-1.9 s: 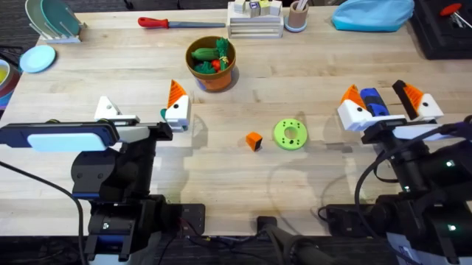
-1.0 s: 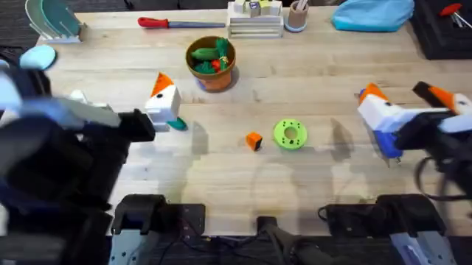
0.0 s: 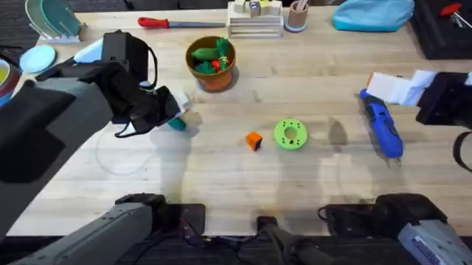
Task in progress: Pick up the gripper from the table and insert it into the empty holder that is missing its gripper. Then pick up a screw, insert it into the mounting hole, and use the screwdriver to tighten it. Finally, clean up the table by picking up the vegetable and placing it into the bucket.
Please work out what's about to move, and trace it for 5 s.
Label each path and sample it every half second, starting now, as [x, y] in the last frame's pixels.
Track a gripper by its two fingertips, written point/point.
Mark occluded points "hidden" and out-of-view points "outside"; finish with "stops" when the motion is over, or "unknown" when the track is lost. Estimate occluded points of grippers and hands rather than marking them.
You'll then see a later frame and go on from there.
left gripper: [147, 90]/[187, 109] [166, 76]/[212, 92] [184, 63]/[236, 75] [190, 52]/[249, 62] [193, 56]/[259, 76] [194, 77]/[262, 111] [196, 93]/[258, 125] [196, 99]/[257, 130] [197, 99]/[257, 130] [197, 99]/[257, 130] [191, 99]/[252, 125]
right gripper: [369, 77]/[398, 78] [366, 79]/[395, 80] [363, 82]/[392, 83] [363, 82]/[391, 83] [363, 82]/[391, 83] [363, 82]/[391, 83] [363, 82]/[391, 83] [353, 88]/[382, 88] [337, 98]/[367, 97] [321, 108]/[353, 106] [297, 124]/[328, 117]

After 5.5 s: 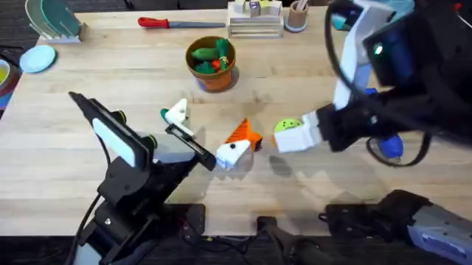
orange gripper finger: [254, 141] [254, 141] [254, 141] [254, 141] [252, 140] [275, 127] [283, 92] [266, 96] [248, 103] [231, 107] [225, 105]
left gripper: [185, 99]/[246, 118] [175, 98]/[238, 110] [168, 97]/[232, 105] [167, 97]/[232, 105] [167, 97]/[232, 105] [169, 97]/[233, 105] [196, 101]/[256, 128] [201, 102]/[260, 134] [205, 103]/[262, 138] [209, 104]/[265, 142] [205, 103]/[262, 137]
right gripper: [272, 139]/[304, 128] [250, 149]/[280, 132] [245, 144]/[272, 130] [243, 142]/[268, 130] [244, 140]/[255, 135] [270, 127]/[279, 126] [280, 85]/[285, 92] [266, 87]/[270, 95] [250, 92]/[254, 102] [235, 94]/[240, 105] [227, 93]/[231, 105]

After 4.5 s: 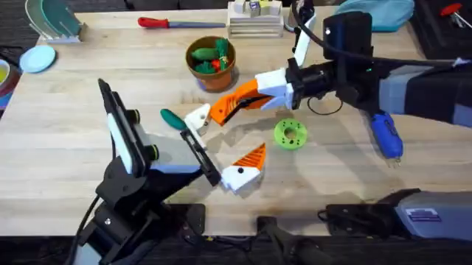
orange gripper finger: [231, 106] [225, 105] [216, 110] [213, 111] [213, 115] stops
left gripper: [209, 104]/[265, 142] [204, 103]/[262, 137] [200, 102]/[258, 131] [198, 102]/[256, 128] [221, 107]/[261, 135] [237, 111]/[265, 141] stops
right gripper: [235, 93]/[240, 105] [226, 93]/[231, 105] [212, 98]/[218, 110] [208, 99]/[213, 111] [202, 103]/[215, 115] [208, 90]/[223, 104] [233, 106]/[249, 110] [264, 150]/[286, 134] [268, 160]/[292, 140] [271, 158]/[294, 138] [271, 155]/[293, 138]

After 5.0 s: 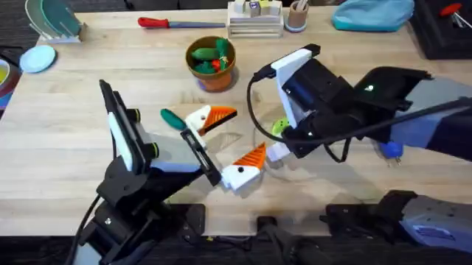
right gripper: [271, 155]/[293, 138] [279, 149]/[291, 139] [285, 143]/[288, 140] [282, 137]/[285, 134] [272, 113]/[275, 110] [243, 103]/[245, 101] [220, 100]/[223, 97] [205, 107]/[208, 105] [204, 114]/[207, 111] [201, 120]/[208, 114] [202, 124]/[227, 101]

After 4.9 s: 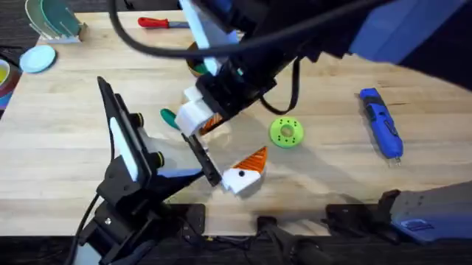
orange gripper finger: [218, 118] [218, 118] [219, 119] [221, 121] [225, 125] [232, 132] stops
small black screw: hidden hidden [206, 118] [207, 121] [210, 126] [216, 134] stops
left gripper: [239, 111]/[266, 146] [239, 111]/[266, 147] [240, 111]/[266, 146] [242, 114]/[264, 144] [245, 119]/[260, 139] [251, 127]/[255, 132] stops
right gripper: [189, 129]/[212, 107] [256, 104]/[287, 79] [306, 105]/[338, 74] [330, 146]/[355, 104] [345, 164]/[365, 116] [347, 147]/[366, 102] [351, 101]/[380, 86] [356, 95]/[386, 88] [357, 102]/[387, 96] [357, 110]/[387, 103] [360, 109]/[387, 104]

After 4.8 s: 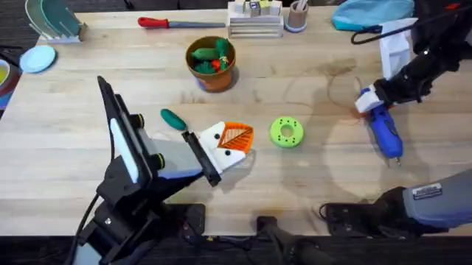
blue electric screwdriver: [382, 124] [385, 114] [389, 105] [371, 52] [271, 24] [234, 40] [204, 55] [203, 61] [204, 62] [212, 51] [226, 33]
right gripper: [357, 114]/[387, 107] [365, 101]/[386, 98] [374, 88]/[386, 88] [366, 20]/[377, 25] [264, 0]/[274, 0] [217, 19]/[230, 12] [179, 38]/[193, 25] [177, 47]/[192, 33] [178, 49]/[193, 35] [189, 37]/[204, 26] [206, 16]/[222, 12]

